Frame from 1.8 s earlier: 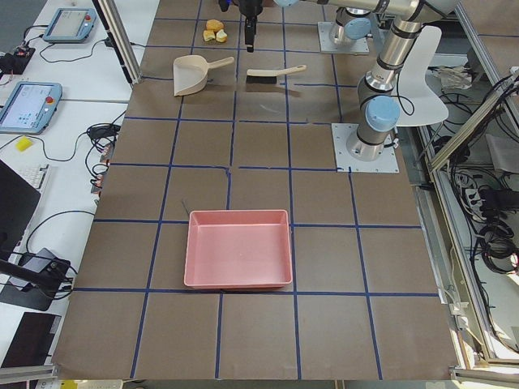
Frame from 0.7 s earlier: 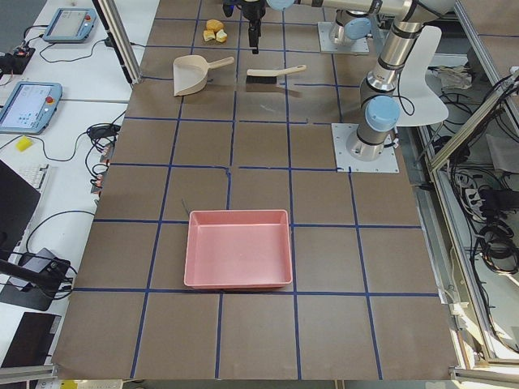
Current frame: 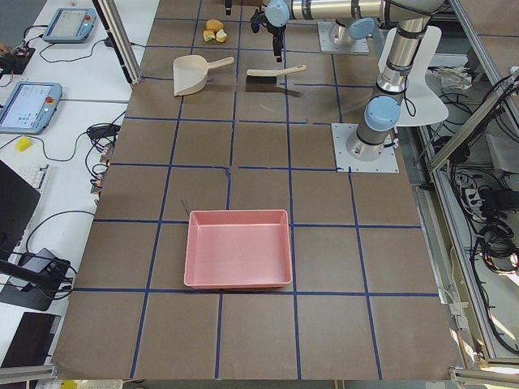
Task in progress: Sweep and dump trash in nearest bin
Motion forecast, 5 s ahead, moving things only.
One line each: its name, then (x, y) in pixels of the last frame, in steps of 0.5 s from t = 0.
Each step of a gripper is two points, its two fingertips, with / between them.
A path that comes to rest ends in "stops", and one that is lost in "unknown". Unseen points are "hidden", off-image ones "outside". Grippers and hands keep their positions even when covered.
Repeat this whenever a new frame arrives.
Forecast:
beige hand brush with black bristles: (270, 75) (270, 75) (270, 75) (270, 74) (270, 73) (271, 71) (272, 69) (269, 68) (265, 67) stops
beige dustpan: (194, 73) (194, 73) (194, 73) (194, 73) (194, 73) (194, 73) (194, 73) (194, 74) (193, 76) (189, 68) (189, 54)
robot's left gripper: (280, 63)/(281, 50) (289, 73)/(290, 61) (294, 79)/(295, 68) (295, 80)/(296, 70) (296, 77)/(296, 75) (296, 75)/(296, 72) (297, 72)/(298, 69) (294, 71)/(294, 68) stops
robot's right gripper: (230, 16)/(231, 5) (218, 31)/(218, 20) (213, 50)/(212, 39) (218, 62)/(216, 51) (224, 67)/(221, 56) (224, 68)/(222, 57) (224, 69)/(222, 59) (224, 72)/(222, 63) (223, 70)/(222, 66) (220, 67)/(219, 63) (215, 47)/(215, 44)

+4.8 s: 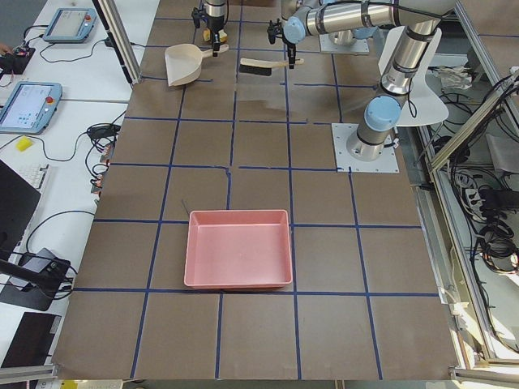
beige hand brush with black bristles: (264, 66) (264, 66) (264, 66) (259, 62) (240, 50) (224, 39) (214, 35) (215, 36) (216, 35) (217, 35) (224, 29)
beige dustpan: (187, 62) (194, 41) (201, 19) (209, 2) (220, 1) (232, 2) (244, 8) (241, 13) (239, 15) (236, 18) (234, 19)
robot's left gripper: (292, 69)/(291, 67) (292, 69)/(291, 67) (292, 69)/(291, 67) (289, 67)/(289, 64) (269, 52)/(268, 49) (248, 41)/(248, 38) (241, 40)/(242, 37) (239, 40)/(240, 38) (238, 42)/(239, 39) (240, 43)/(241, 40) (248, 40)/(250, 38)
robot's right gripper: (217, 59)/(216, 55) (216, 30)/(216, 27) (226, 6)/(225, 2) outside outside outside outside outside outside outside outside

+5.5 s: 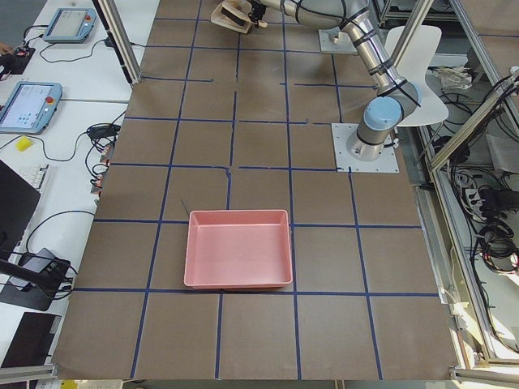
beige hand brush with black bristles: (239, 16) (240, 15) (241, 20) (241, 33) (241, 47) (243, 59) (249, 66) (256, 72) (261, 77) stops
beige dustpan: (233, 16) (231, 16) (228, 14) (225, 9) (222, 4) (220, 0) hidden hidden hidden hidden hidden
yellow scrap: hidden hidden (228, 16) (224, 10) (219, 5) (217, 1) hidden hidden hidden hidden hidden
pale yellow scrap: hidden hidden (236, 19) (231, 12) (227, 5) (224, 1) hidden hidden hidden hidden hidden
robot's left gripper: (257, 29)/(259, 27) (260, 27)/(262, 25) (261, 29)/(263, 27) (252, 28)/(254, 26) (255, 44)/(256, 42) (273, 69)/(273, 66) (280, 76)/(280, 73) (286, 78)/(286, 75) stops

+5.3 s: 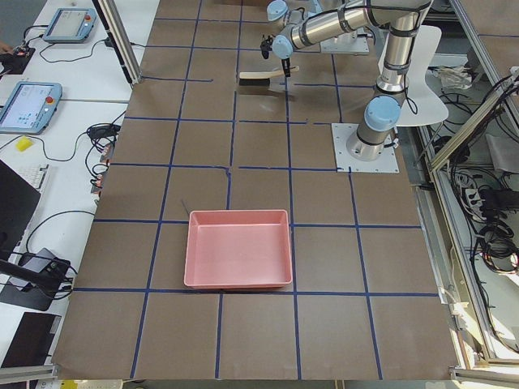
robot's left gripper: (288, 77)/(288, 74) (288, 77)/(288, 74) (289, 78)/(289, 75) (290, 79)/(289, 75) (289, 80)/(288, 72) (278, 77)/(278, 63) (257, 69)/(260, 53) (245, 55)/(247, 38) (241, 53)/(244, 36) (238, 59)/(241, 43) (242, 56)/(245, 41)

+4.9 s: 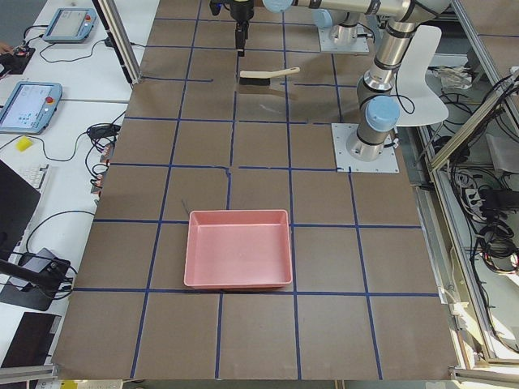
beige dustpan: hidden hidden hidden hidden hidden hidden hidden (193, 18) (194, 35) (195, 54) (195, 73)
robot's right gripper: outside outside outside outside outside outside outside (222, 12)/(221, 10) (219, 41)/(220, 38) (224, 65)/(224, 61) (224, 71)/(224, 67)

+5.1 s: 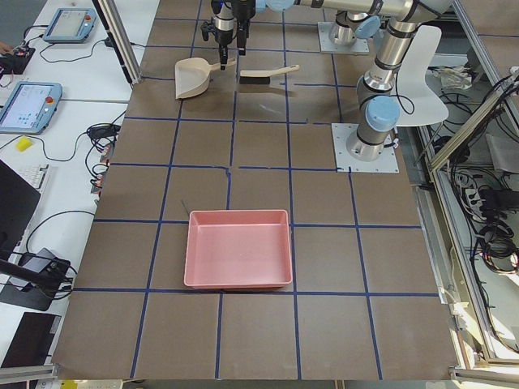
robot's right gripper: (224, 71)/(224, 67) (225, 72)/(224, 69) (225, 73)/(224, 69) (221, 68)/(220, 58) (212, 36)/(213, 27) (222, 4)/outside outside outside outside (233, 0)/outside (235, 1)/outside

